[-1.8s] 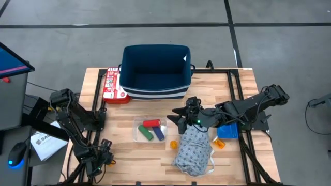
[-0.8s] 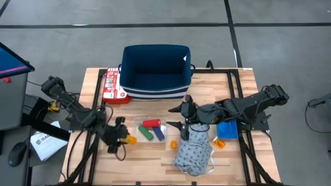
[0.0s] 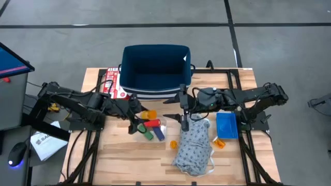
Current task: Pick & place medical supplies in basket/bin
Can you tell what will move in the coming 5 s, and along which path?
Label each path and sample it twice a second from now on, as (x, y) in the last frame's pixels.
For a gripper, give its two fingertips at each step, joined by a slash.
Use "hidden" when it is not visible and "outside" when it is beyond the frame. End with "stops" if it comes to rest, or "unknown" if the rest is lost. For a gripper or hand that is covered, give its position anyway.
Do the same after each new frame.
orange pill bottle with white cap: (149, 115) (155, 107) (156, 105) (156, 105) (156, 106) (156, 106) (160, 106) (176, 105) (197, 109) (220, 117) (225, 121)
robot's left gripper: (149, 112)/(149, 120) (156, 104)/(157, 112) (157, 102)/(159, 110) (157, 103)/(158, 111) (157, 103)/(158, 111) (157, 103)/(158, 111) (156, 103)/(158, 113) (147, 111)/(149, 121) (143, 117)/(144, 127) stops
robot's right gripper: (163, 115)/(164, 104) (163, 112)/(163, 100) (160, 111)/(162, 96) (156, 112)/(157, 98) (156, 111)/(157, 100) (156, 110)/(156, 101) (156, 109)/(156, 101) (165, 107)/(166, 99) (200, 113)/(202, 107) (218, 117)/(223, 113) (222, 116)/(227, 114)

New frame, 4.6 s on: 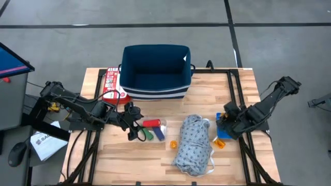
orange pill bottle with white cap: (224, 118) (225, 122) (225, 125) stops
orange pill bottle with white cap: (219, 143) (219, 143) (219, 143) (219, 143) (219, 143) (219, 144) (217, 146) hidden hidden (214, 147) hidden
robot's left gripper: (144, 118)/(145, 127) (145, 117)/(147, 126) (145, 116)/(147, 126) (144, 116)/(146, 125) (138, 108)/(140, 118) stops
robot's right gripper: (220, 117)/(225, 114) (221, 116)/(227, 114) (221, 116)/(227, 114) (216, 121)/(222, 118) (216, 158)/(220, 152) (218, 152)/(225, 145) (219, 153)/(227, 145) (217, 150)/(225, 142) (214, 155)/(222, 147) (213, 150)/(222, 144) (215, 150)/(221, 145)

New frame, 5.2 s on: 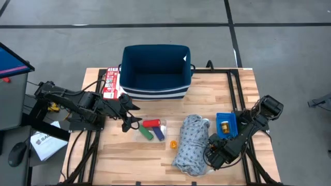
robot's left gripper: (140, 109)/(142, 119) (140, 109)/(142, 119) (140, 108)/(142, 117) (141, 108)/(142, 117) (141, 108)/(142, 117) (141, 108)/(142, 117) (136, 115)/(136, 125) (133, 119)/(133, 130) (131, 123)/(130, 134) stops
robot's right gripper: (215, 149)/(220, 146) (218, 154)/(222, 150) (221, 140)/(227, 137) (225, 126)/(231, 124) (225, 124)/(232, 121) (222, 122)/(230, 119) (193, 132)/(198, 127) (178, 144)/(180, 135) (174, 149)/(176, 140) (172, 149)/(173, 140) (171, 149)/(173, 139)

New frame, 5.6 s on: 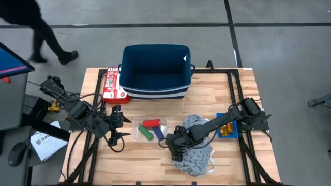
robot's right gripper: (171, 151)/(173, 141) (171, 151)/(173, 141) (172, 151)/(173, 141) (172, 150)/(174, 142) (173, 149)/(174, 143) (173, 148)/(175, 142) (174, 142)/(176, 136) (181, 122)/(183, 117) (190, 113)/(193, 108) (201, 112)/(205, 108) (214, 111)/(215, 111)

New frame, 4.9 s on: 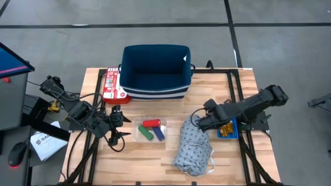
robot's left gripper: (131, 123)/(130, 134) (131, 122)/(131, 133) (131, 122)/(131, 133) (134, 116)/(136, 126) (141, 107)/(144, 114) (141, 104)/(145, 111) (142, 108)/(145, 116) (142, 112)/(144, 121) stops
robot's right gripper: (213, 111)/(215, 110) (215, 110)/(216, 109) (217, 109)/(222, 110) (215, 110)/(220, 106) (215, 92)/(223, 86) (213, 88)/(224, 89) (207, 102)/(220, 105) (198, 112)/(211, 114) (198, 113)/(211, 115) (198, 111)/(210, 115) (196, 106)/(208, 110)

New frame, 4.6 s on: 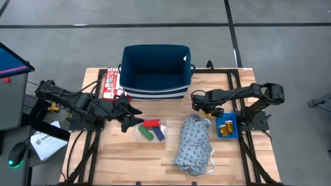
orange pill bottle with white cap: (206, 113) (204, 111) (204, 111) (203, 111) (203, 111) (203, 111) (203, 111) (202, 110) (215, 108) (229, 119) (229, 123)
robot's right gripper: (199, 111)/(211, 115) (195, 104)/(207, 108) (195, 107)/(207, 111) (198, 110)/(209, 112) (199, 110)/(208, 112) (199, 110)/(208, 112) (200, 110)/(206, 111) (199, 108)/(204, 109) (210, 105)/(216, 107) (225, 115)/(231, 116) (225, 119)/(232, 120)

